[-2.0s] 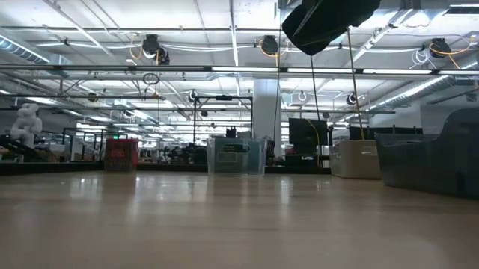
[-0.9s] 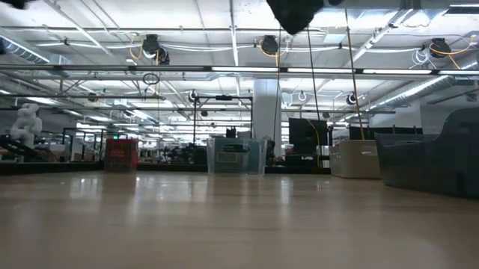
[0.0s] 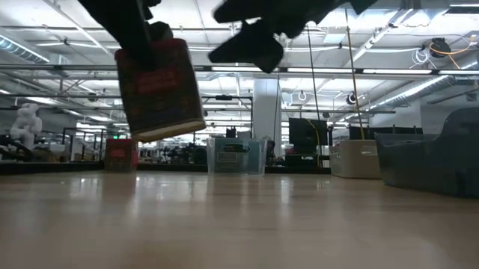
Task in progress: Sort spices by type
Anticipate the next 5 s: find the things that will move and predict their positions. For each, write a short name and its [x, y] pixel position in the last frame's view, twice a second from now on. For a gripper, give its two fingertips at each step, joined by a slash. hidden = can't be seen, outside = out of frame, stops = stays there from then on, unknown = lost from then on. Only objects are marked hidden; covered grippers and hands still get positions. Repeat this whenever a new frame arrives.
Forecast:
red smoked paprika tin: [159, 90] [186, 79] [190, 81] [186, 81] [187, 83] [184, 86] [171, 92] [193, 82] [197, 83] [207, 86] [255, 66]
robot's left gripper: [165, 88]/[150, 71] [189, 76]/[178, 59] [193, 79]/[186, 62] [193, 80]/[186, 60] [191, 81]/[183, 63] [183, 86]/[174, 72] [177, 90]/[167, 77] [194, 81]/[188, 65] [199, 81]/[195, 67] [193, 83]/[184, 64] [172, 49]/[166, 36]
robot's right gripper: [220, 22]/[215, 58] [200, 36]/[201, 68] [196, 40]/[200, 66] [198, 47]/[200, 65] [199, 51]/[201, 66] [199, 51]/[201, 67] [201, 47]/[202, 70] [200, 43]/[201, 69] [201, 57]/[203, 71] [203, 59]/[205, 71] [242, 43]/[239, 54]

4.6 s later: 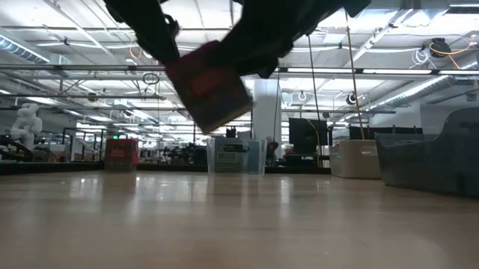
red smoked paprika tin: [209, 87] [266, 61] [363, 76] [394, 95] [409, 123] [406, 142] [409, 145] [410, 138] [409, 128] [404, 149] [401, 155]
dark gray plastic caddy: [437, 157] [437, 157] [437, 157] [437, 157] [437, 157] [432, 157] [432, 157] [432, 157] [432, 157] [429, 157] [427, 157]
robot's left gripper: [187, 79]/[178, 63] [165, 48]/[159, 37] [151, 54]/[149, 46] [151, 60]/[149, 52] [153, 58]/[151, 50] [154, 58]/[151, 49] stops
robot's right gripper: [208, 61]/[209, 72] [262, 40]/[259, 52] [364, 62]/[360, 73] [391, 81]/[387, 92] [406, 111]/[403, 120] [411, 132]/[407, 138] [421, 136]/[415, 142] [425, 134]/[415, 143] [414, 110]/[404, 121] [412, 119]/[402, 127] [401, 121]/[393, 126]

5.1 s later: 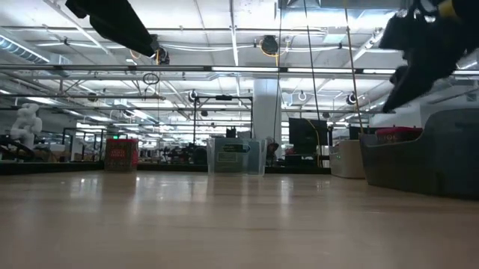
robot's left gripper: [155, 56]/[153, 46] [156, 55]/[154, 44] [157, 54]/[155, 43] [157, 54]/[155, 43] [157, 54]/[154, 43] [158, 53]/[154, 44] [167, 43]/[161, 36] [166, 46]/[158, 39] [163, 53]/[155, 48] [178, 51]/[172, 43] [182, 52]/[177, 43]
robot's right gripper: [392, 107]/[385, 114] [408, 109]/[403, 112] [413, 136]/[413, 136] [391, 137]/[391, 137] [377, 100]/[377, 100] [435, 23]/[435, 23] outside outside outside outside outside

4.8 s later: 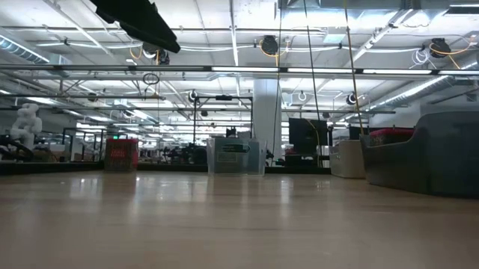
red smoked paprika tin: hidden hidden hidden hidden hidden hidden hidden [433, 76] [433, 110] [428, 135] [425, 147]
robot's right gripper: outside outside outside outside outside outside outside [462, 46]/[437, 57] [449, 90]/[426, 92] [451, 122]/[426, 120] [432, 125]/[410, 124]

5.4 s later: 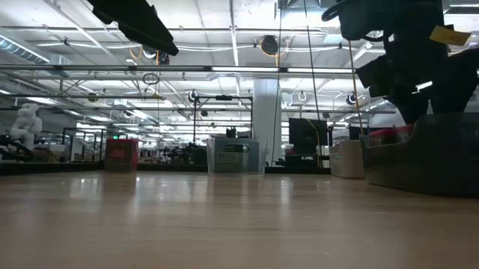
red smoked paprika tin: [424, 155] [422, 155] [420, 155] [413, 155] [407, 155] stops
robot's left gripper: [179, 54]/[173, 44] [179, 54]/[173, 43] [179, 54]/[173, 43] [179, 54]/[173, 43] [179, 54]/[173, 43] [179, 55]/[173, 44] [175, 50]/[167, 40] [153, 75]/[160, 70] [152, 101]/[147, 107] [135, 132]/[129, 135] [132, 138]/[127, 138]
robot's right gripper: [445, 138]/[422, 137] [438, 140]/[413, 138] [435, 140]/[411, 138] [437, 140]/[413, 138] [419, 121]/[398, 122] [425, 121]/[395, 123] [345, 64]/[333, 71] [311, 45]/[307, 55] [317, 45]/[310, 54] [327, 48]/[316, 56] [323, 53]/[314, 59]

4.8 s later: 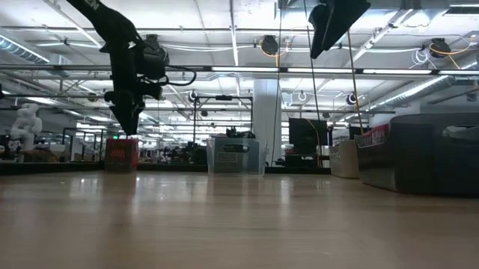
red smoked paprika tin: [121, 155] [121, 155] [118, 155] [123, 155] [160, 143] [202, 104] [228, 95] [254, 87] [285, 71] [315, 56] [345, 41]
robot's left gripper: [135, 135]/[130, 135] [130, 143]/[124, 143] [126, 150]/[120, 150] [131, 150]/[126, 148] [166, 140]/[157, 135] [208, 104]/[196, 91] [240, 96]/[233, 83] [252, 86]/[248, 71] [263, 74]/[261, 57] [263, 76]/[260, 53] [228, 67]/[225, 51]
robot's right gripper: [325, 50]/[314, 57] [322, 55]/[313, 61] [322, 55]/[313, 61] [322, 55]/[314, 61] [339, 63]/[330, 70] [336, 85]/[325, 93] [290, 56]/[289, 79] [275, 55]/[274, 81] [273, 61]/[272, 82] [274, 67]/[273, 78] [346, 29]/[340, 42]

